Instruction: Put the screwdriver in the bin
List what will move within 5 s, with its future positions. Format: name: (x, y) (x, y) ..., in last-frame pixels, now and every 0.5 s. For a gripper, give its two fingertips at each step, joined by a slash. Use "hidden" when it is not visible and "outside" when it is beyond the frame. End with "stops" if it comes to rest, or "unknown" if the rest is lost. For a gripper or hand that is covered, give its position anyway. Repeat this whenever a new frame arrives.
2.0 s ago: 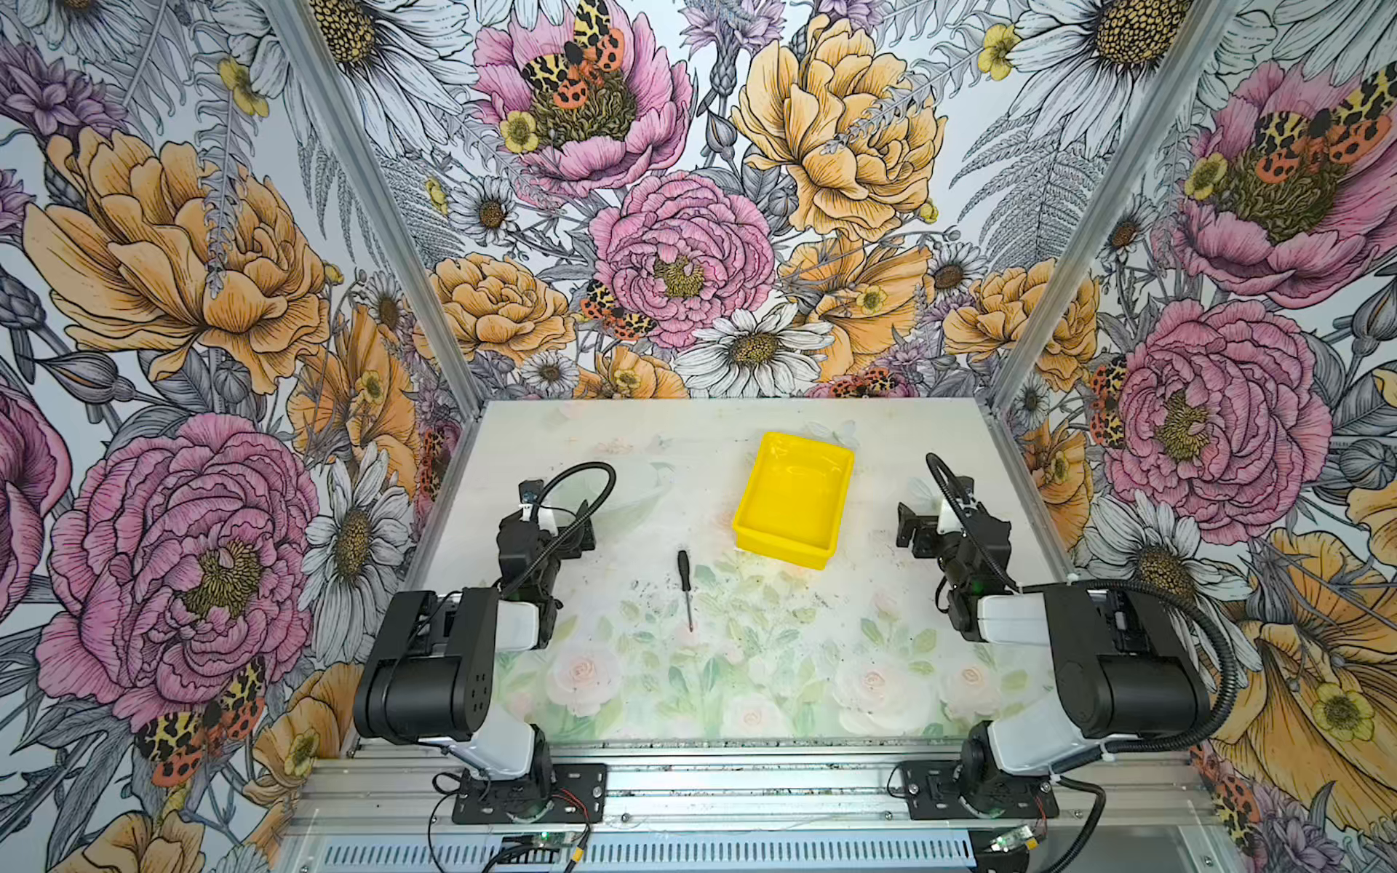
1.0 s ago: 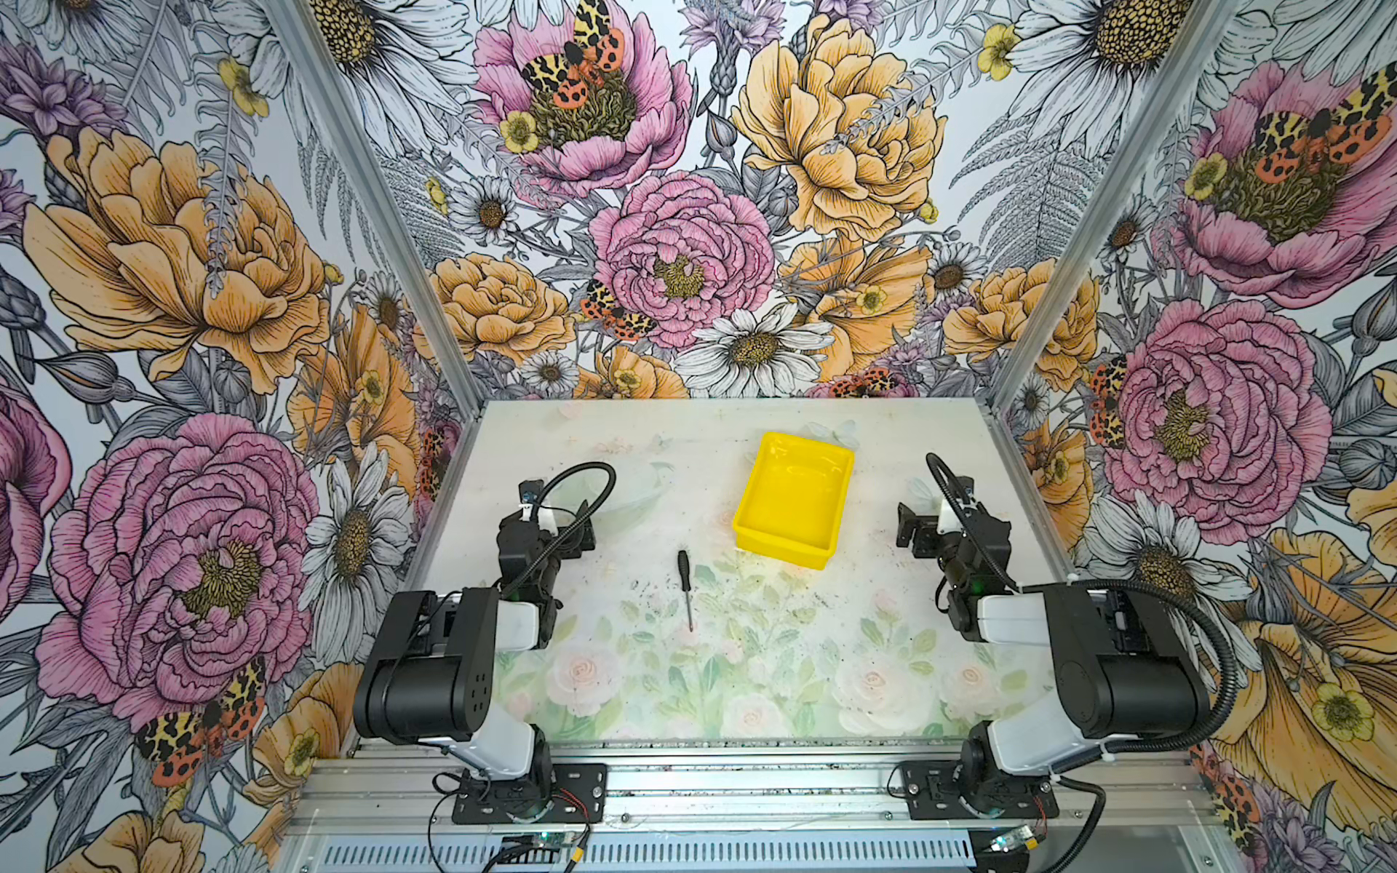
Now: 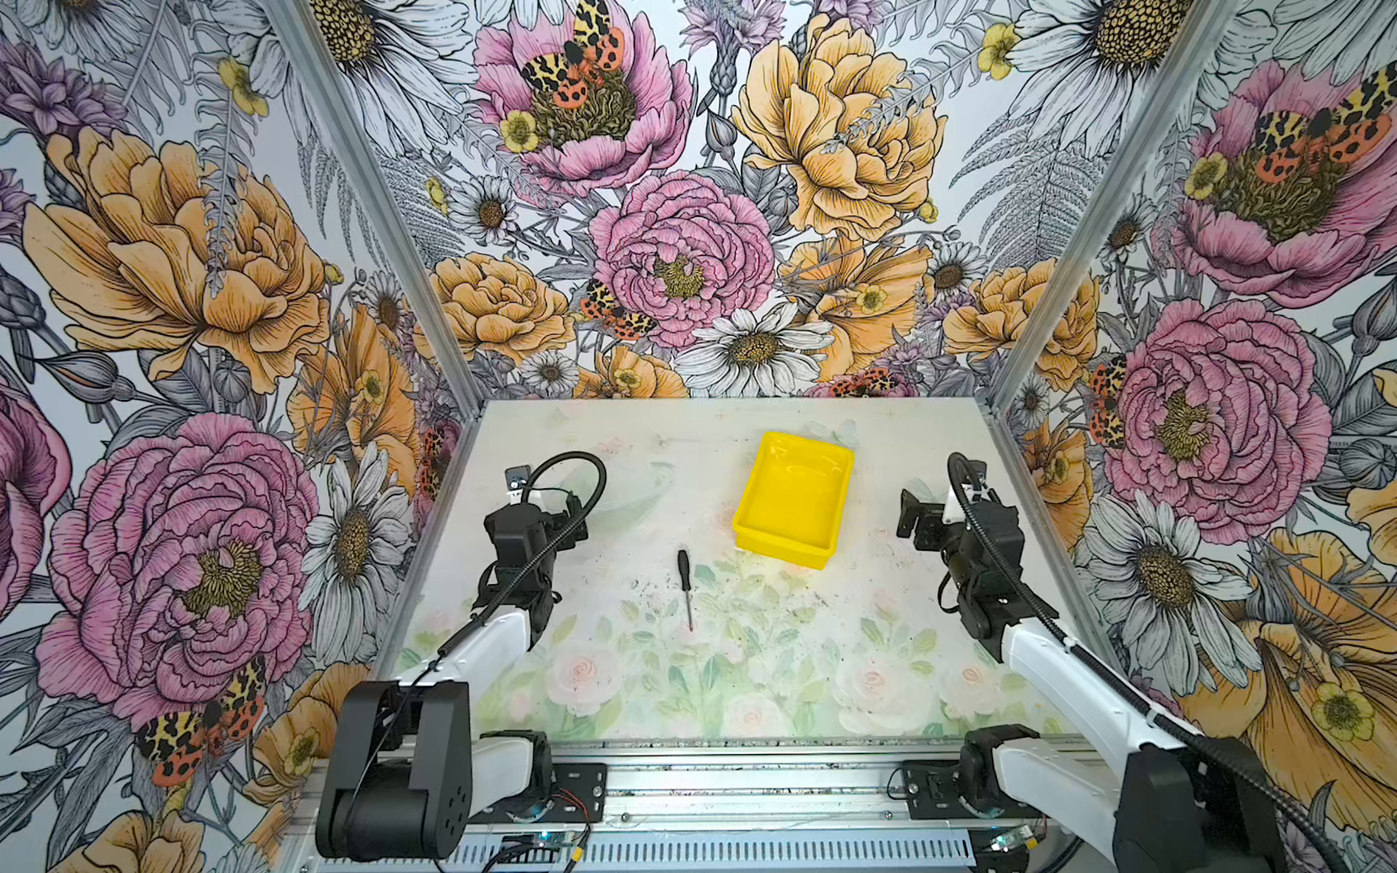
black-handled screwdriver: (685, 585) (685, 585) (685, 585) (685, 585) (685, 585) (685, 585) (685, 585) (696, 559) (728, 495) (764, 471) (775, 478)
left gripper: (541, 533)/(581, 533) (554, 526)/(594, 524) (613, 535)/(653, 530) (666, 563)/(705, 561) (668, 572)/(705, 570) (675, 574)/(697, 572) (679, 572)/(692, 572) (688, 547)/(703, 547) (721, 484)/(736, 484) (757, 461)/(773, 461) (768, 467)/(784, 467)
right gripper: (899, 530)/(936, 535) (923, 546)/(958, 554) (897, 552)/(930, 561) (886, 559)/(919, 567) (881, 566)/(913, 575) stops

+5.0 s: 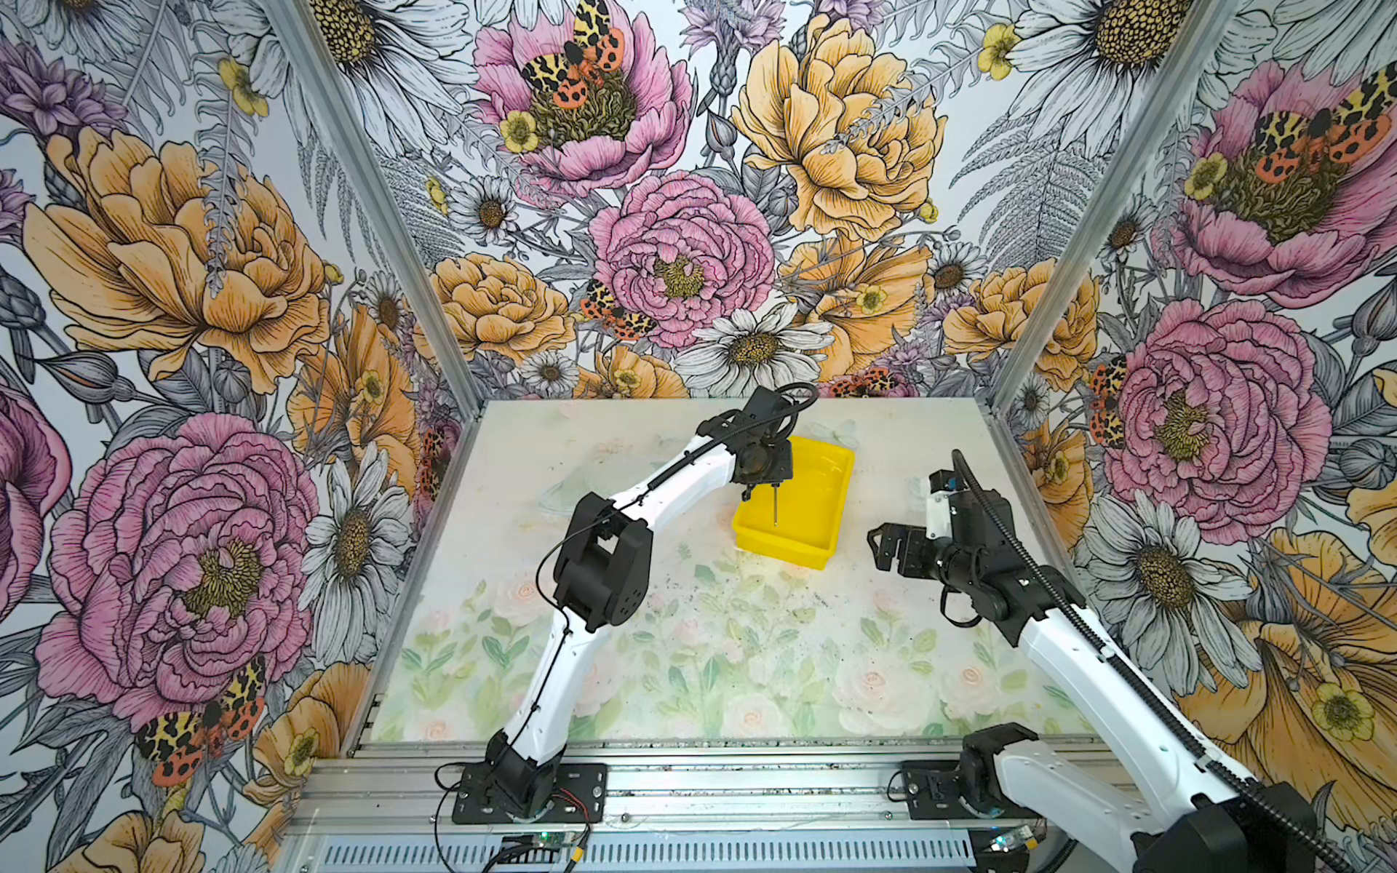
black-handled screwdriver: (775, 478) (779, 491) (784, 500) (786, 506) (786, 506) hidden (786, 506) stops
left gripper: (768, 467)/(784, 467) (773, 480)/(788, 480) (777, 489)/(793, 489) (777, 495)/(800, 498) (775, 495)/(806, 498) (763, 513)/(797, 517) (677, 562)/(714, 566) (574, 589)/(613, 591) (555, 587)/(594, 587) (548, 568)/(585, 568) (550, 543)/(588, 543)
right gripper: (873, 559)/(906, 567) (873, 559)/(906, 567) (876, 559)/(909, 567) (879, 559)/(912, 568) (887, 562)/(920, 571) (901, 572)/(933, 582) (909, 578)/(944, 589) (928, 596)/(965, 602) (923, 594)/(961, 596) (910, 573)/(947, 575) (900, 542)/(937, 545)

